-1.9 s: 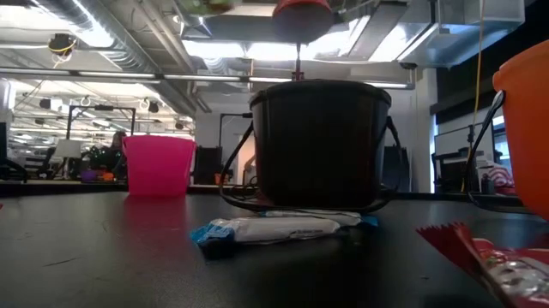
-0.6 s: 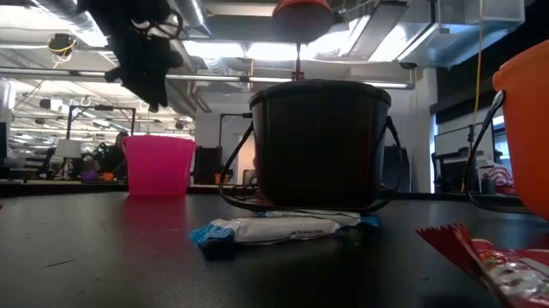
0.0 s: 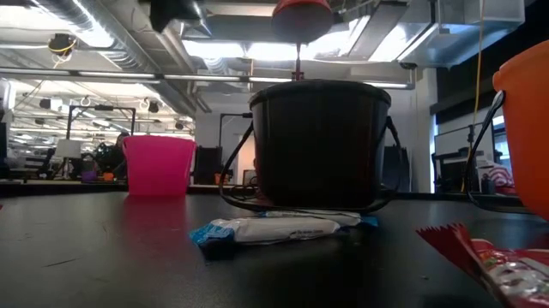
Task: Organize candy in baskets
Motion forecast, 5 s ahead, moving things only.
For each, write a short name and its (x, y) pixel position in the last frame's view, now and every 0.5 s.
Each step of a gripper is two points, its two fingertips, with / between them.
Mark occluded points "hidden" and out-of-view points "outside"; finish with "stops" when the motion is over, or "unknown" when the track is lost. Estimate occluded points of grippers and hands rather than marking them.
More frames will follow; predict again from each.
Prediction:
red candy packet: (508, 272) (508, 272) (504, 282) (490, 199) (474, 94) (413, 6) (311, 25) (311, 66) hidden hidden hidden
right gripper: outside (437, 46)/(545, 56) (513, 237)/(547, 262) (514, 199)/(546, 232) (496, 103)/(542, 143) outside (319, 12)/(333, 15) (309, 55)/(319, 59) outside outside (268, 197)/(288, 213)

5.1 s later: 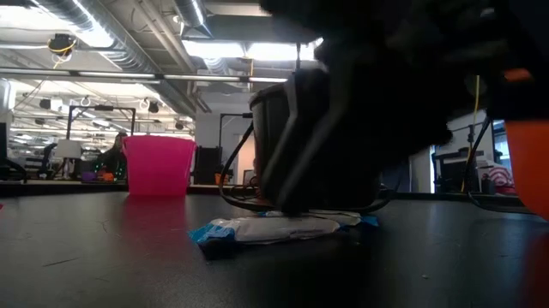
white and blue Hershey's bar: (267, 230) (259, 229) (260, 228) (254, 250) (250, 251) (250, 251) (251, 250) (253, 248) (300, 196) hidden hidden
right gripper: (268, 197)/(288, 213) (261, 218)/(275, 233) (262, 217)/(271, 228) (271, 96)/(283, 103) outside (287, 210)/(353, 246) (307, 236)/(360, 295) (307, 241)/(338, 266) (350, 186)/(385, 201) (360, 71)/(399, 81) outside

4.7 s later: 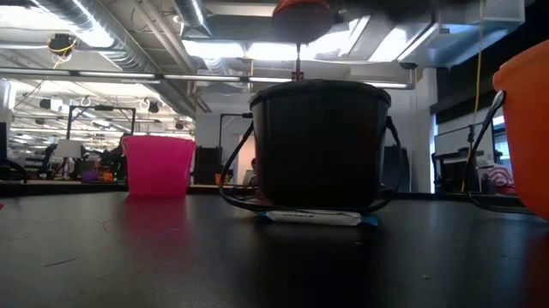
right gripper: (356, 9)/(396, 19) outside outside (513, 36)/(525, 29) outside outside outside (352, 98)/(362, 107) (347, 176)/(357, 184) (340, 120)/(360, 132) (320, 160)/(336, 172)

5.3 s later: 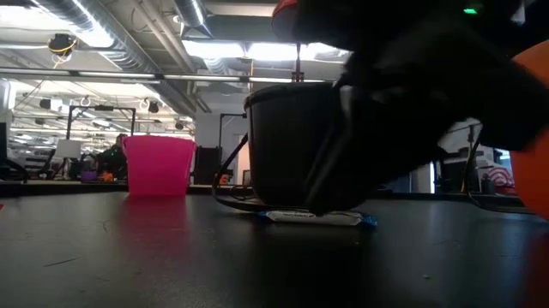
white and blue Hershey's bar: (316, 218) (315, 217) (314, 216) (314, 216) (320, 219) (337, 228) (359, 231) (368, 220) (377, 217) hidden hidden
right gripper: (307, 204)/(317, 214) (308, 204)/(317, 214) (309, 205)/(316, 215) (299, 200)/(306, 207) (311, 204)/(320, 212) (341, 197)/(359, 204) (389, 200)/(418, 212) (427, 233)/(453, 254) (427, 226)/(446, 245) outside outside

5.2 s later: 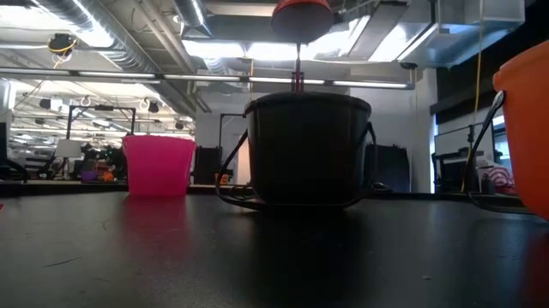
red candy packet: (0, 207) (0, 207) (0, 207) (0, 207) hidden hidden hidden (101, 46) hidden (321, 22) (313, 59)
left gripper: outside outside outside outside outside outside (26, 167)/(28, 175) (91, 77)/(99, 83) outside (307, 27)/(316, 26) (301, 62)/(315, 59)

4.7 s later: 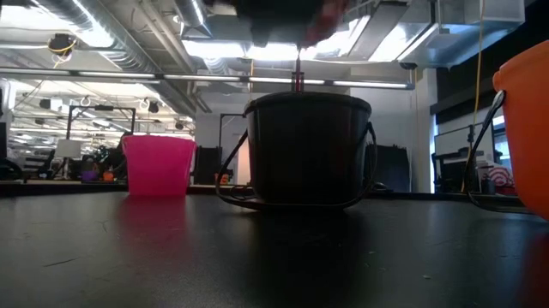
red candy packet: (321, 22) (308, 84) hidden hidden hidden hidden hidden hidden hidden hidden hidden
small pinkish-red candy: hidden hidden hidden hidden hidden hidden hidden hidden hidden (134, 15) (164, 44)
left gripper: (307, 27)/(316, 26) (297, 85)/(314, 80) (269, 65)/(280, 67) outside outside outside outside outside outside (130, 11)/(140, 10) (158, 41)/(165, 38)

